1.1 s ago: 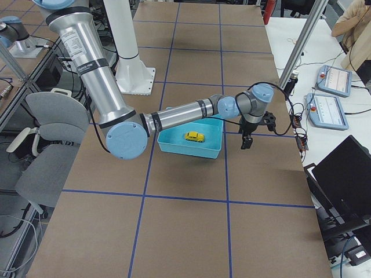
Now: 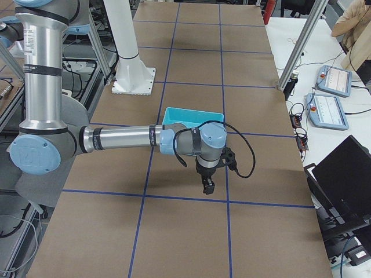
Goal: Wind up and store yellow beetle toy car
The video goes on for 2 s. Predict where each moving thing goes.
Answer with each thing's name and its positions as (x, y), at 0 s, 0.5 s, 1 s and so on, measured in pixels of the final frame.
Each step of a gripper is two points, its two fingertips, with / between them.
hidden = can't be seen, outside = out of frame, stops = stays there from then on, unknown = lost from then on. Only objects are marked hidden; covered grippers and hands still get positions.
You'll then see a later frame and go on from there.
robot's right gripper: (199, 173)/(205, 192) (199, 177)/(206, 196) (203, 176)/(207, 195) (212, 174)/(214, 193) (214, 173)/(216, 192)

